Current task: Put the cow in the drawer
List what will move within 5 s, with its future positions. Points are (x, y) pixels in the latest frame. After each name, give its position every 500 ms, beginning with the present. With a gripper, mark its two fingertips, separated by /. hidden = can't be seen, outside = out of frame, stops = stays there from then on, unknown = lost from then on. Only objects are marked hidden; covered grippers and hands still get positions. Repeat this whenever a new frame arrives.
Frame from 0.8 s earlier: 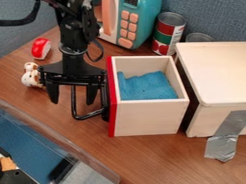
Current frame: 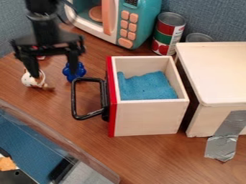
brown and white plush cow: (35, 76) (35, 76) (35, 76) (25, 82) (22, 79) (49, 47) (120, 45) (171, 83) (161, 77) (153, 72) (153, 71)
black robot gripper: (36, 78)/(73, 73) (20, 71)/(55, 65) (9, 63)/(41, 56) (7, 81)/(34, 72) (8, 81)/(30, 72) (34, 47)/(55, 40) (105, 42)/(128, 39) (154, 78)/(179, 77) (137, 71)/(170, 71) (123, 66)/(161, 68) (102, 64)/(141, 67)

